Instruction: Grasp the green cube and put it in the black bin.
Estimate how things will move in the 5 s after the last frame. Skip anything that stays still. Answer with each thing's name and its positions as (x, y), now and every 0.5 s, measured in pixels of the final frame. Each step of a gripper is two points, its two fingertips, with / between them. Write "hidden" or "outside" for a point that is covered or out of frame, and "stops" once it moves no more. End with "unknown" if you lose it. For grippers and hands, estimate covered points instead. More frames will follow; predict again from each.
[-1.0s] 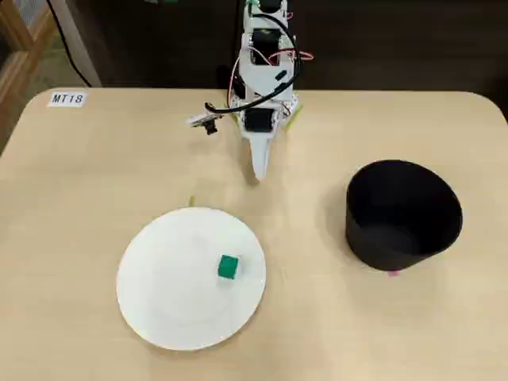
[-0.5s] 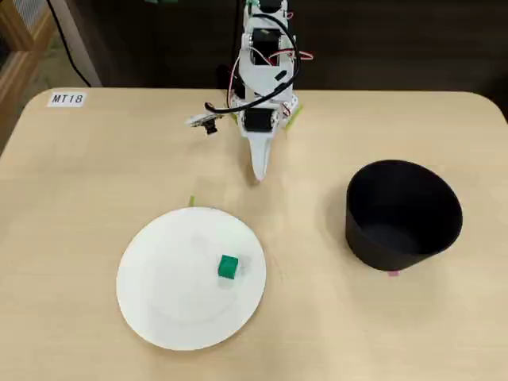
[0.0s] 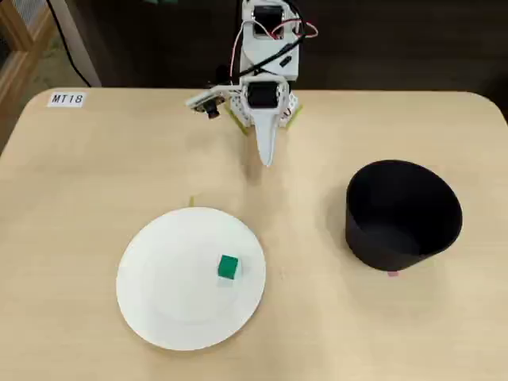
green cube: (228, 267) (228, 267) (228, 267) (228, 267) (228, 267) (228, 267) hidden hidden (380, 167) (412, 193) (404, 222)
white robot gripper: (268, 166)/(268, 162) (266, 197)/(266, 192) (246, 244)/(248, 230) (225, 272)/(230, 246) (222, 281)/(228, 254) (223, 281)/(228, 259) (224, 273)/(227, 260) (237, 263)/(238, 248) (369, 195)/(355, 180) (427, 206)/(408, 189) (428, 210)/(407, 189)

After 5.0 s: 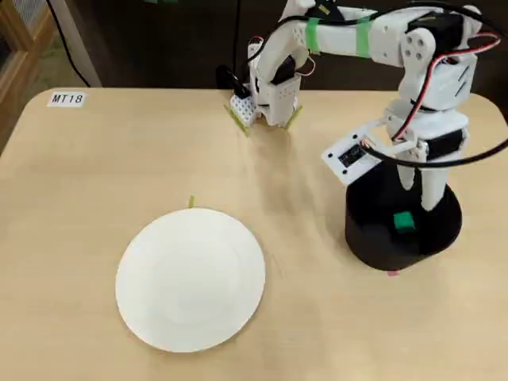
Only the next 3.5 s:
white robot gripper: (428, 210)/(407, 189) (271, 139)/(271, 134) (276, 146)/(275, 142) (269, 170)/(269, 166) stops

